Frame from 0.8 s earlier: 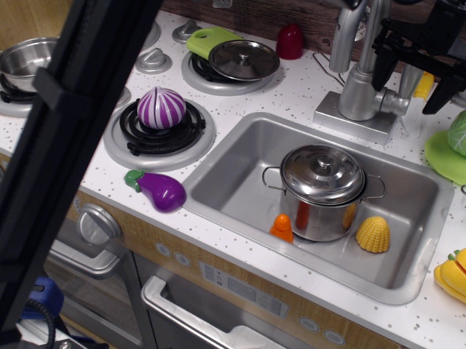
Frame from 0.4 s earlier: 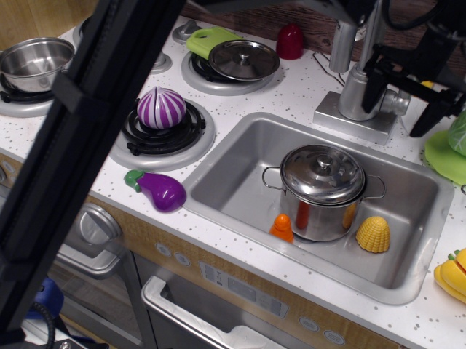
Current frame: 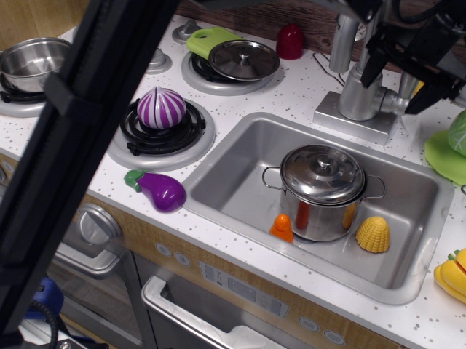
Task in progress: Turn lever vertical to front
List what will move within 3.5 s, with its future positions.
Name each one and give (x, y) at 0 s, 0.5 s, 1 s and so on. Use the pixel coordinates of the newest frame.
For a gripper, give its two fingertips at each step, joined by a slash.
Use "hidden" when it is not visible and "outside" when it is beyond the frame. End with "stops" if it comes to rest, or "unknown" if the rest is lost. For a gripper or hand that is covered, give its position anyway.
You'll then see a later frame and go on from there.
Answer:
silver faucet lever: (406, 85) (406, 85) (406, 85) (406, 86) (402, 95) (396, 111) (395, 116) (395, 116)
black gripper: (365, 87)/(409, 113) (387, 60)/(434, 85) (399, 47)/(445, 70) (400, 62)/(430, 76) (394, 82)/(420, 93) (386, 107)/(410, 116) (379, 110)/(415, 125) (374, 107)/(422, 128)

